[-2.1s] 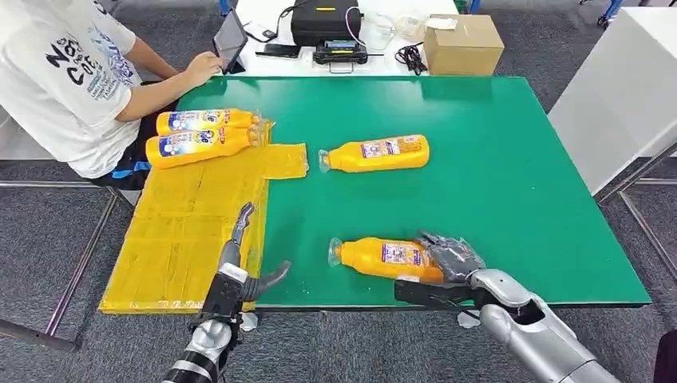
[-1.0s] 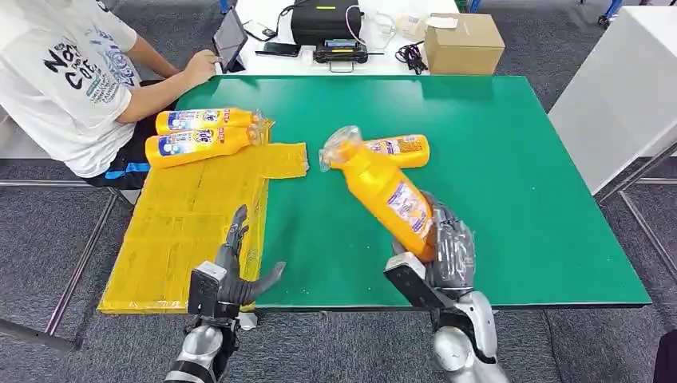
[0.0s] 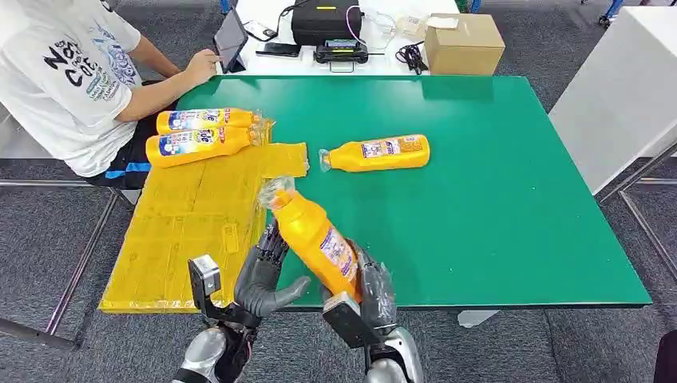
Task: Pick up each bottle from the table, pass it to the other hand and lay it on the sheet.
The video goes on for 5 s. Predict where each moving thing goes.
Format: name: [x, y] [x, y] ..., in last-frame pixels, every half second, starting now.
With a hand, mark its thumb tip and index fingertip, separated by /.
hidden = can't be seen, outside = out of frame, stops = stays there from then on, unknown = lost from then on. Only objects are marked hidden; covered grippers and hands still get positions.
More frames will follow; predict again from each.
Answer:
orange detergent bottle: [316, 243] [298, 255] [288, 268] [287, 269] [287, 269] [285, 268] [249, 234] [208, 205] [175, 209] [167, 222] [177, 229]
left robot hand: [308, 279]/[284, 219] [307, 277]/[277, 220] [297, 273]/[275, 212] [296, 271]/[275, 211] [298, 271]/[284, 223] [297, 269]/[286, 220] [260, 225]/[241, 186] [226, 195]/[198, 162] [211, 216]/[209, 174] [211, 234]/[218, 198] [218, 242]/[229, 207]
right robot hand: [325, 289]/[348, 241] [307, 300]/[326, 250] [298, 313]/[315, 262] [297, 313]/[314, 264] [297, 313]/[314, 264] [293, 315]/[315, 254] [296, 284]/[319, 218] [363, 267]/[383, 183] [328, 259]/[379, 173] [302, 259]/[362, 176] [293, 263]/[350, 182]
human hand on the left: [213, 56]/[223, 57] [213, 56]/[223, 57] [213, 56]/[223, 57] [213, 56]/[223, 57] [214, 56]/[225, 52] [217, 57]/[227, 56] [215, 58]/[224, 61] [219, 56]/[231, 53] [212, 58]/[224, 59] [192, 56]/[202, 59] [171, 62]/[181, 66]

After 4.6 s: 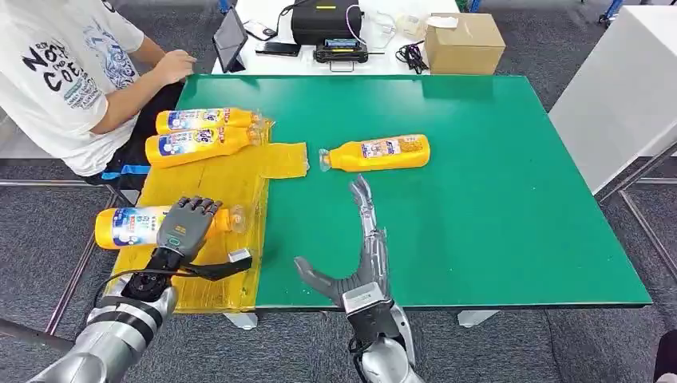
orange detergent bottle: [167, 225] [180, 229] [192, 233] [200, 236] [201, 236] [204, 237] [204, 238] [204, 238] [203, 239] [203, 238] [196, 200]
orange detergent bottle: [377, 154] [377, 154] [377, 154] [377, 154] [380, 188] [385, 244] [386, 255] stops
left robot hand: [212, 237]/[220, 203] [220, 244]/[231, 208] [229, 250]/[243, 212] [234, 254]/[250, 216] [240, 250]/[252, 213] [252, 245]/[255, 206] [250, 242]/[235, 199] [244, 240]/[210, 191] [239, 237]/[184, 184] [255, 244]/[201, 188] [262, 245]/[212, 190]
right robot hand: [297, 259]/[358, 178] [292, 265]/[348, 183] [287, 270]/[339, 188] [284, 274]/[332, 193] [284, 276]/[329, 196] [284, 277]/[328, 198] [311, 280]/[345, 206] [346, 284]/[367, 215] [380, 287]/[389, 224] [402, 288]/[409, 224] [408, 284]/[417, 223]
human hand on the left: [187, 56]/[197, 59] [167, 64]/[177, 68] [147, 72]/[158, 76] [205, 91]/[222, 96] [294, 150]/[312, 161] [328, 224]/[337, 245] [290, 230]/[296, 252] [234, 219]/[238, 240] [178, 209]/[181, 228] [175, 219]/[171, 242] [173, 178]/[173, 197]

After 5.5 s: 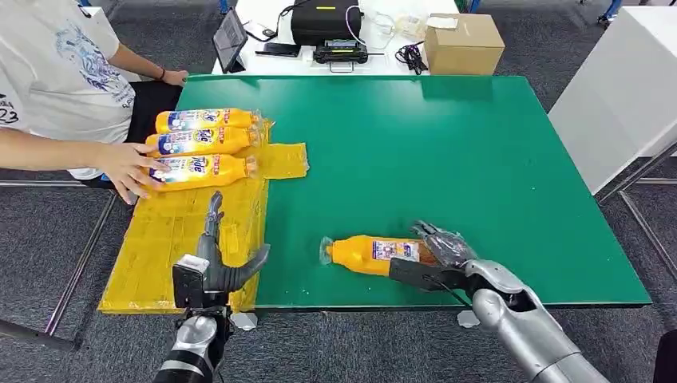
orange detergent bottle: [387, 255] [379, 246] [386, 234] [444, 195] [364, 219] [295, 241] [265, 256] [257, 264] [246, 255] [231, 237] [217, 218]
left robot hand: [268, 245]/[219, 193] [277, 248]/[233, 193] [275, 252]/[231, 198] [265, 257]/[227, 205] [276, 272]/[253, 212] [283, 280]/[265, 221] [280, 282]/[264, 222] [274, 280]/[271, 227] [264, 265]/[262, 223] [251, 243]/[241, 207] [239, 220]/[221, 191]
right robot hand: [410, 281]/[415, 224] [404, 275]/[405, 232] [401, 270]/[417, 229] [430, 247]/[480, 205] [363, 271]/[399, 224] [307, 292]/[329, 240] [285, 306]/[301, 252] [278, 313]/[291, 258] [278, 307]/[294, 250] [278, 296]/[303, 234] [279, 285]/[311, 219]
human hand on the left: [157, 147]/[168, 167] [138, 100]/[150, 108] [146, 148]/[151, 158] [145, 151]/[151, 161] [145, 149]/[151, 159] [145, 147]/[152, 158] [151, 136]/[157, 146] [150, 137]/[156, 148] outside outside outside
human hand on the right: [187, 73]/[191, 81] [190, 75]/[195, 84] [189, 75]/[194, 85] [188, 75]/[194, 85] [188, 75]/[194, 85] [188, 75]/[194, 85] [188, 75]/[194, 85] [197, 73]/[202, 81] [201, 71]/[206, 79] [197, 72]/[202, 81] [193, 73]/[199, 83]

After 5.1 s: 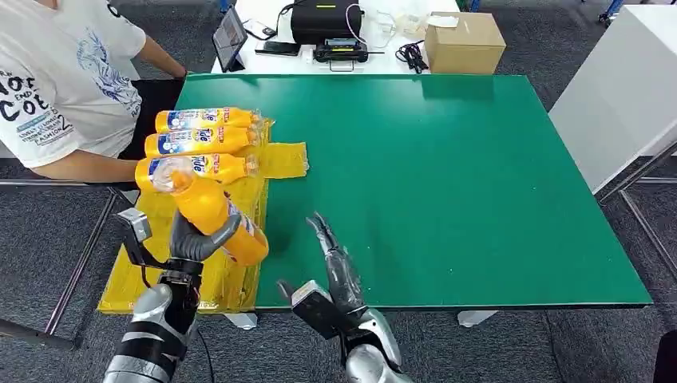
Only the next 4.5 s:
orange detergent bottle: [214, 215] [202, 219] [190, 223] [181, 227] [181, 230] [184, 233] stops
left robot hand: [237, 216]/[217, 187] [225, 225]/[214, 194] [213, 234]/[211, 200] [203, 242]/[209, 206] [201, 245]/[209, 208] [208, 253]/[213, 201] [212, 256]/[216, 198] [210, 255]/[211, 197] [191, 233]/[173, 189] [161, 196]/[113, 177]
right robot hand: [279, 283]/[313, 216] [315, 277]/[344, 199] [351, 271]/[374, 183] [380, 267]/[399, 169] [379, 262]/[393, 172] [371, 248]/[379, 174] [365, 242]/[371, 176] [360, 240]/[366, 178] [352, 243]/[361, 186] [342, 252]/[357, 197]
human hand on the right: [193, 73]/[198, 84] [193, 73]/[198, 84] [193, 73]/[198, 84] [193, 73]/[198, 84] [193, 75]/[198, 84] [197, 77]/[201, 85] [206, 64]/[211, 73] [217, 57]/[219, 66] [218, 57]/[221, 61] [216, 55]/[223, 53]

